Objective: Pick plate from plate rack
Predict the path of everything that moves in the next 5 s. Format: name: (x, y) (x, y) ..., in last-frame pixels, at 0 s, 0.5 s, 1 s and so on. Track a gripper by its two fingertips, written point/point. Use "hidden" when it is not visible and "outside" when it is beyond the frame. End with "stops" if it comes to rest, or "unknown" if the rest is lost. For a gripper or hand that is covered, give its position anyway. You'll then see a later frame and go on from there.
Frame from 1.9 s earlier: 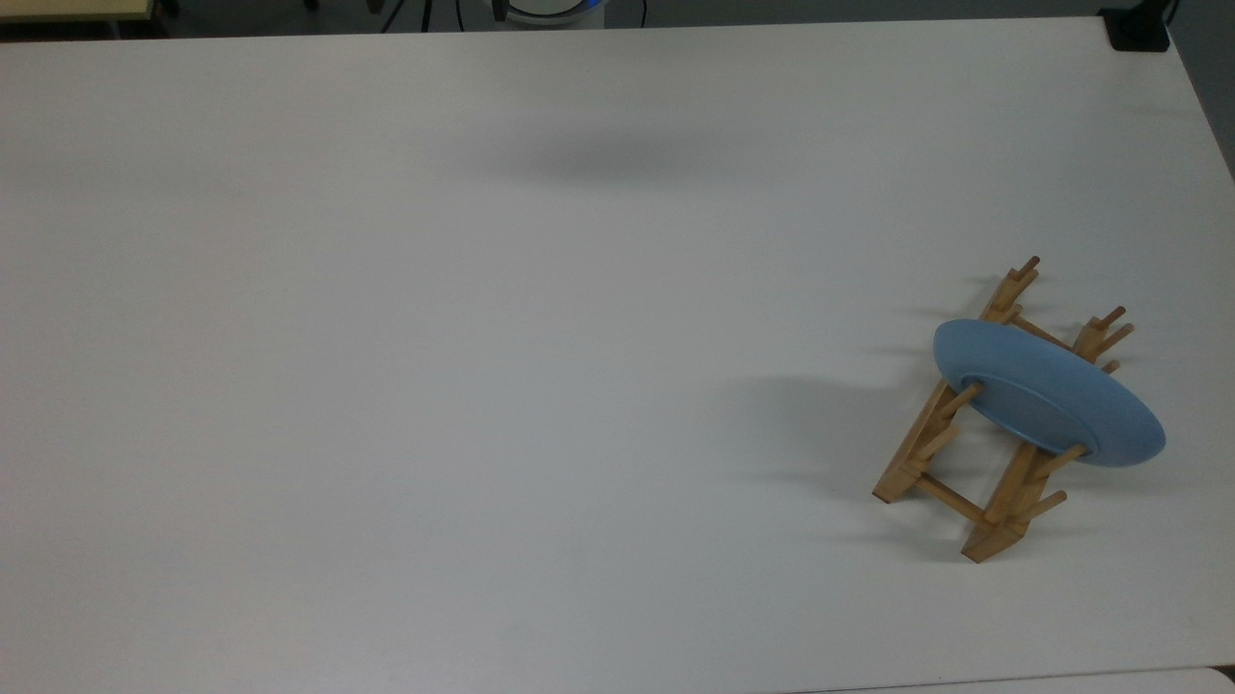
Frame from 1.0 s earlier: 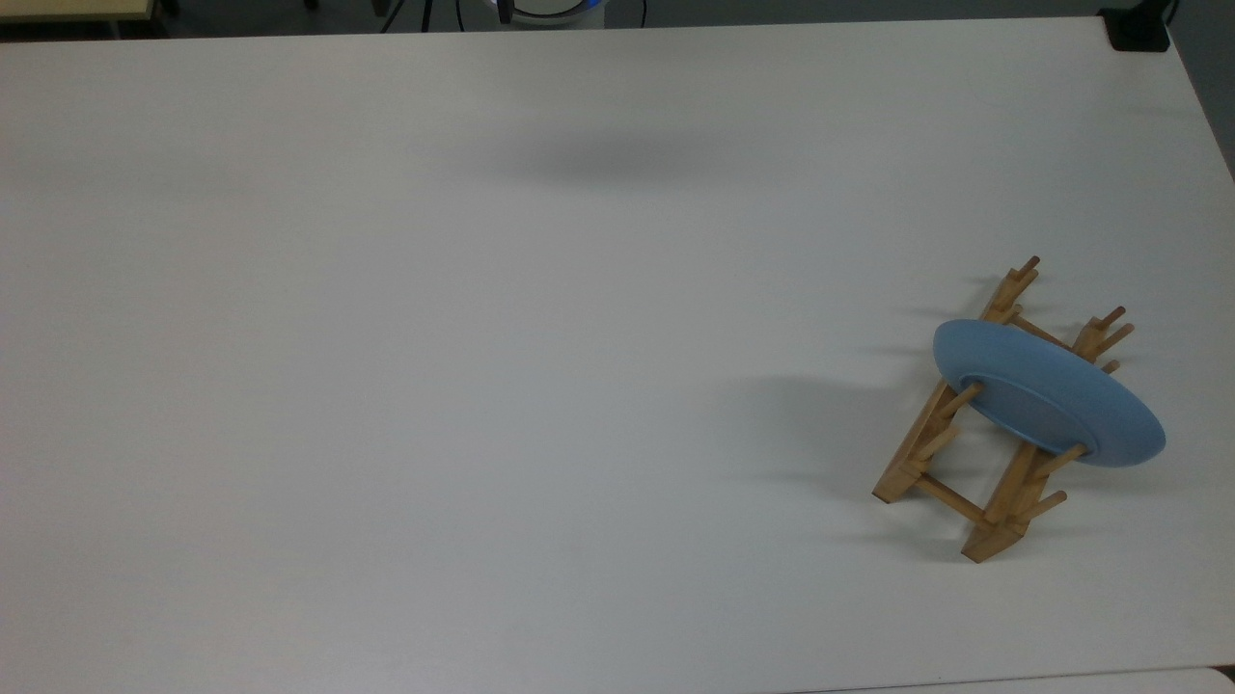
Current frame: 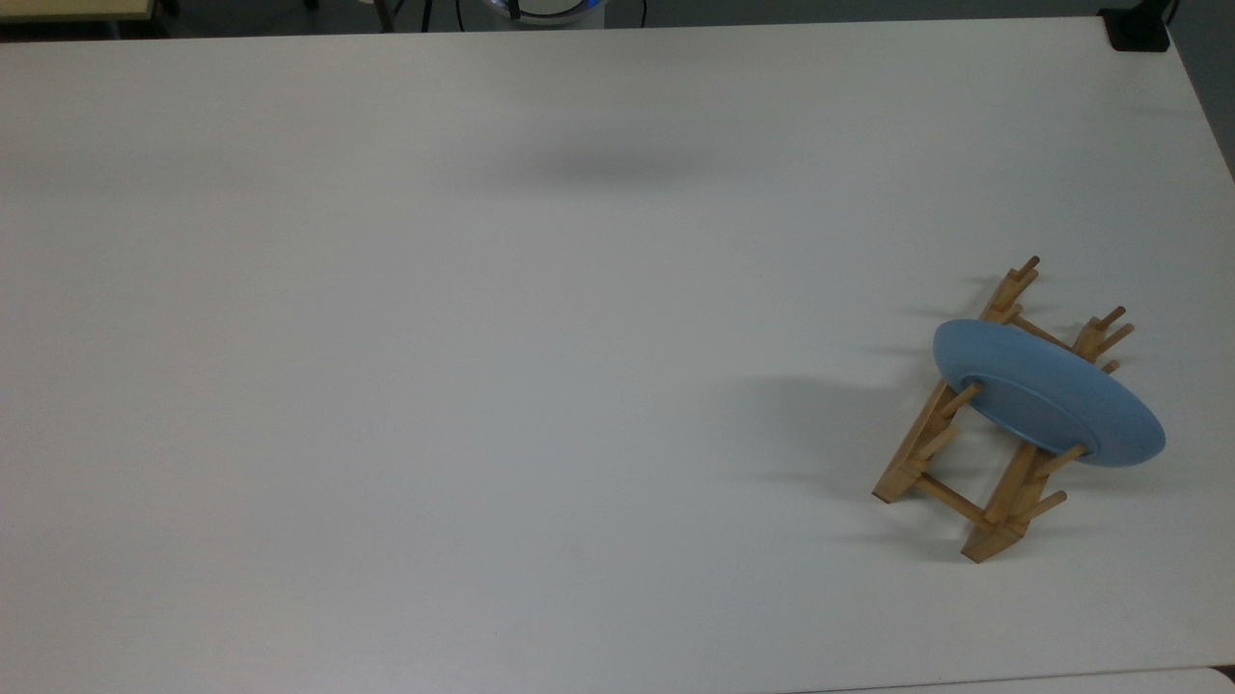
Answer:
gripper: (395, 26)/(510, 15) (486, 26)/(601, 3) (667, 7)/outside (864, 139)/(972, 151) (903, 223)/(995, 241) (914, 281)/(999, 302) (932, 303)/(1011, 321) (944, 329)/(982, 338) (960, 336)/(967, 337) (962, 337)/(967, 338) (973, 330)/(979, 331)

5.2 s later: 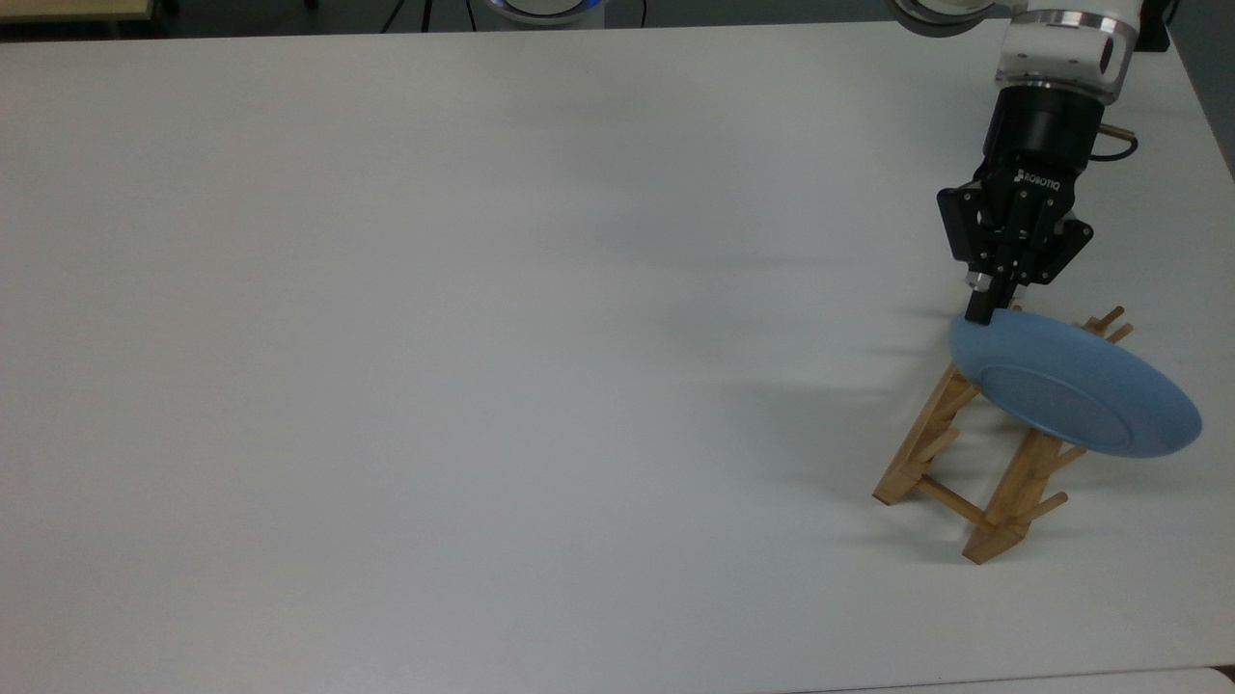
blue plate: (1075, 384) (1106, 355) (1089, 317) (944, 283) (740, 187) (600, 147) (529, 167) (500, 197) (499, 210) stops
gripper: (979, 325)/(985, 327) (999, 298)/(1005, 300) (971, 250)/(979, 252) (814, 208)/(822, 210) (635, 139)/(643, 139) (487, 135)/(493, 134) (430, 176)/(436, 175) (404, 197)/(409, 195) (409, 228)/(419, 225) (351, 231)/(421, 216) (314, 135)/(411, 147)

